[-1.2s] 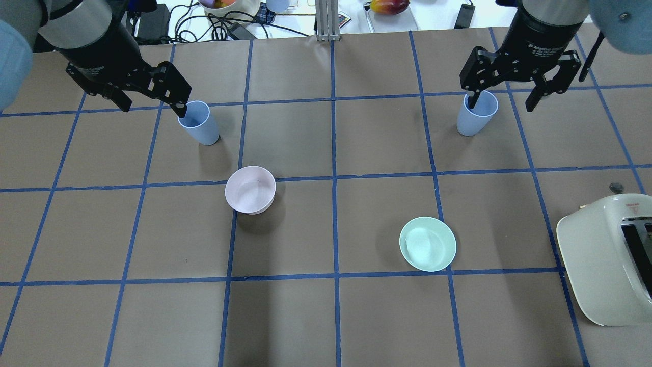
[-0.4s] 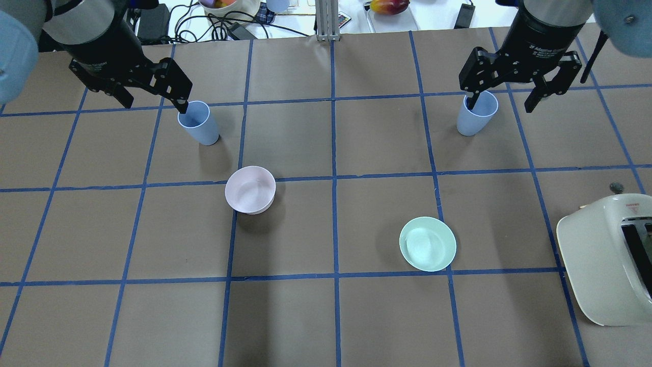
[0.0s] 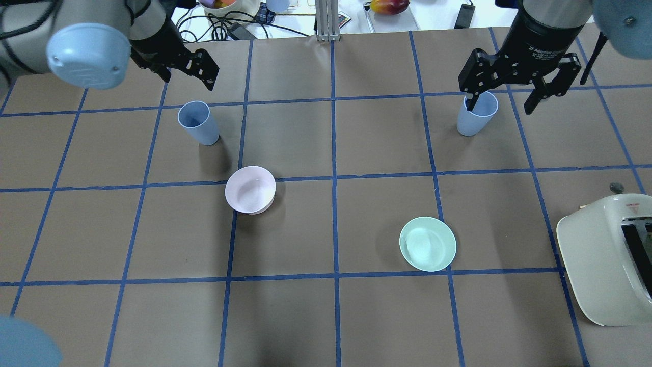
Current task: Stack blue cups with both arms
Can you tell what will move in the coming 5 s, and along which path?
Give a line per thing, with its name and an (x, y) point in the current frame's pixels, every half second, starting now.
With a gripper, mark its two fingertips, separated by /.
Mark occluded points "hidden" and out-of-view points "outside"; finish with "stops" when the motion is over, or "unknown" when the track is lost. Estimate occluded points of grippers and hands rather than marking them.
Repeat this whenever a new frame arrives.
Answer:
blue cup: (200, 123) (200, 123) (200, 123) (217, 117) (271, 108) (321, 130) (332, 138) stops
blue cup: (476, 112) (476, 112) (476, 112) (476, 112) (476, 112) (476, 112) (476, 112) (476, 112) (474, 108) (472, 103) (462, 99)
robot's left gripper: (169, 80)/(209, 86) (195, 96)/(228, 102) (204, 119)/(226, 122) (220, 116)/(223, 116) (284, 101)/(286, 101) (340, 127)/(342, 127) (326, 119)/(349, 121) (247, 69)/(294, 65) (185, 95)/(239, 88) (161, 116)/(215, 113) (155, 114)/(206, 112)
robot's right gripper: (470, 107)/(523, 110) (471, 109)/(524, 112) (472, 110)/(524, 113) (471, 104)/(522, 107) (473, 88)/(520, 89) (497, 84)/(538, 84) (494, 97)/(533, 97) (489, 109)/(527, 110) (486, 111)/(505, 113) (496, 108)/(498, 108) (484, 92)/(486, 93)

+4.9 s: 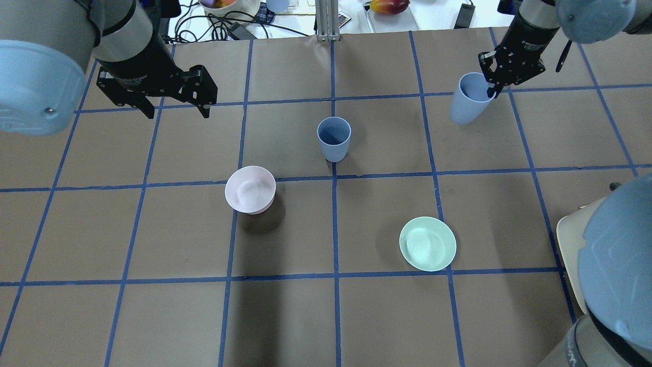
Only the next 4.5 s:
blue cup: (471, 98) (411, 104) (352, 111) (339, 118) (331, 121) (332, 120) (334, 126) stops
robot's right gripper: (489, 95)/(491, 95) (427, 93)/(429, 93) (371, 110)/(373, 111) (355, 119)/(357, 119) (349, 121)/(351, 122) (348, 118)/(352, 119) (339, 102)/(369, 110) (375, 81)/(419, 85) (433, 78)/(482, 79) (466, 87)/(520, 89)

